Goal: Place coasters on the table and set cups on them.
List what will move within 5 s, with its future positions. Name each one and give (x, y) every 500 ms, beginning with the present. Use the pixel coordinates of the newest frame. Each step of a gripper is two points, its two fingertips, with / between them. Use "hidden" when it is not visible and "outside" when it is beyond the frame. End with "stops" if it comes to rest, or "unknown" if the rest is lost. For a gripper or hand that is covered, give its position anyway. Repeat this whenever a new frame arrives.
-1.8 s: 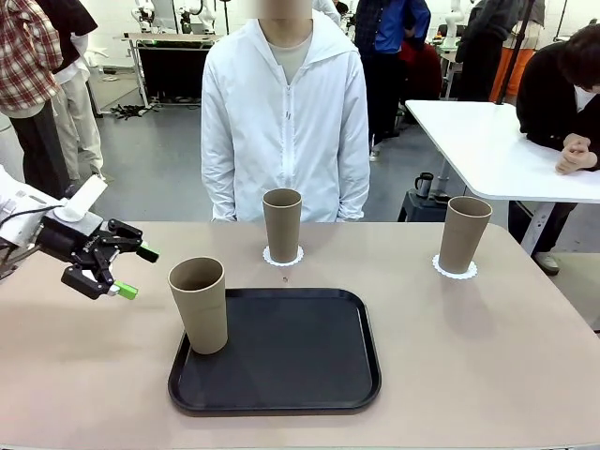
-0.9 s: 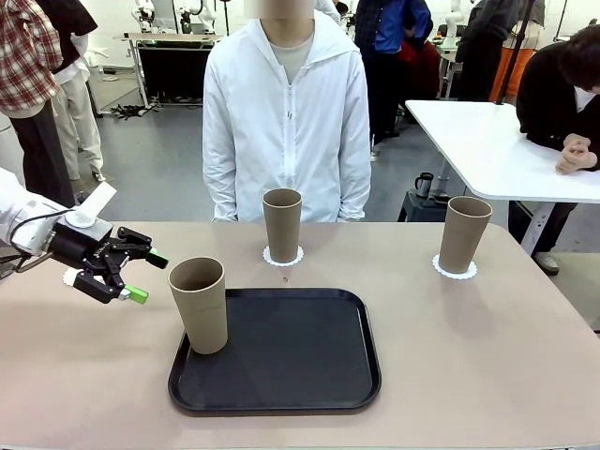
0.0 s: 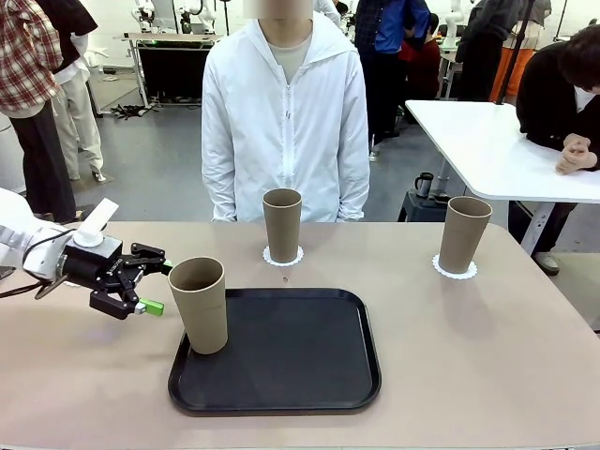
brown cup: (200, 304) (200, 304) (200, 304) (202, 304) (205, 304) (206, 306) (208, 307) (210, 304) (181, 273) (149, 236) (129, 221)
robot's left gripper: (164, 311)/(183, 277) (160, 322)/(181, 287) (171, 318)/(191, 283) (182, 317)/(201, 282) (190, 322)/(210, 288) (195, 332)/(216, 297) (204, 338)/(226, 304) (212, 333)/(233, 303) (190, 319)/(211, 288) (144, 251)/(163, 222) (143, 251)/(163, 223)

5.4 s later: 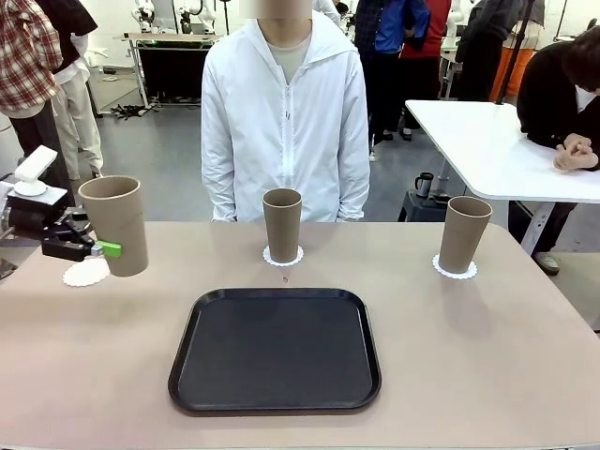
brown cup: (116, 224) (93, 226) (70, 227) (66, 227) (68, 223) (75, 223) (79, 232) (79, 237) (77, 239) stops
robot's left gripper: (124, 252)/(140, 227) (82, 260)/(93, 238) (74, 249)/(83, 229) (73, 252)/(82, 232) (80, 240)/(85, 222) (87, 244)/(90, 226) (90, 252)/(94, 231) (89, 257)/(92, 237) (87, 260)/(91, 240) (85, 262)/(90, 240) (81, 269)/(88, 247)

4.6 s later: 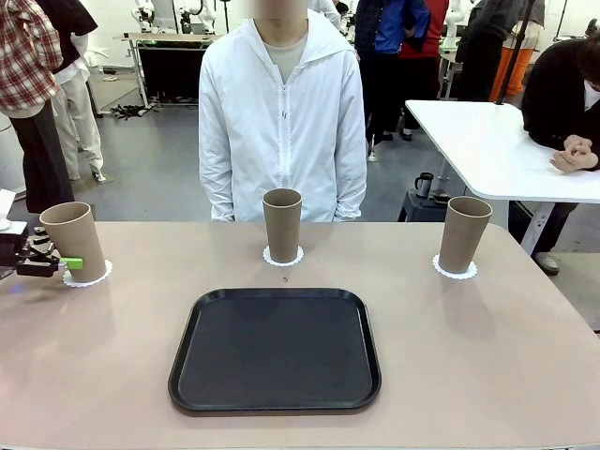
robot's left gripper: (84, 264)/(90, 241) (80, 272)/(87, 249) (67, 278)/(74, 255) (18, 272)/(26, 250) outside outside (11, 197)/(12, 176) (19, 206)/(18, 184) (18, 204)/(17, 182) (20, 210)/(17, 191) outside

